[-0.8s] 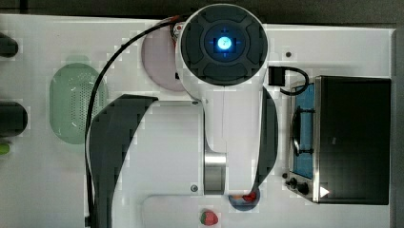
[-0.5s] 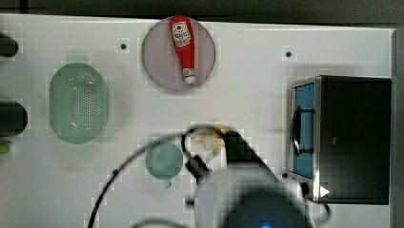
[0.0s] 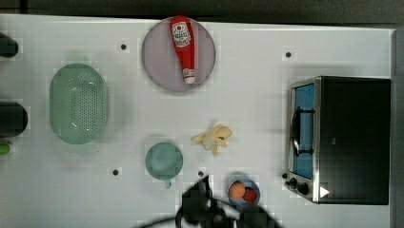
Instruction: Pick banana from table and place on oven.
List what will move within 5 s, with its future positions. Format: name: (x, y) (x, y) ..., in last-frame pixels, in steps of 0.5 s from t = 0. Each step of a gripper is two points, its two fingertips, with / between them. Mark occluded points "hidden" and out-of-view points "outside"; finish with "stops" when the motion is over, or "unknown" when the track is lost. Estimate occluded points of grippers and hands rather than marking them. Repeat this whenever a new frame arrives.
peeled toy banana: (213, 139) hidden hidden (213, 139) (214, 138) (213, 137) (211, 135) (211, 134) (236, 137) (295, 146) hidden
gripper: outside/(204, 190) (228, 154)/(205, 125) (221, 159)/(202, 135) (221, 150)/(205, 129) (223, 150)/(209, 131) (215, 144)/(210, 137) (216, 138)/(210, 130) (219, 135)/(210, 125) (240, 146)/(230, 133) (308, 151)/(302, 140) (360, 146)/(351, 137)

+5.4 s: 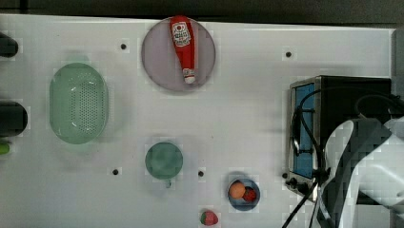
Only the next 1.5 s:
gripper: (368, 152)/(356, 143) (374, 150)/(344, 133) (381, 146)/(348, 127) (328, 115)/(290, 94)

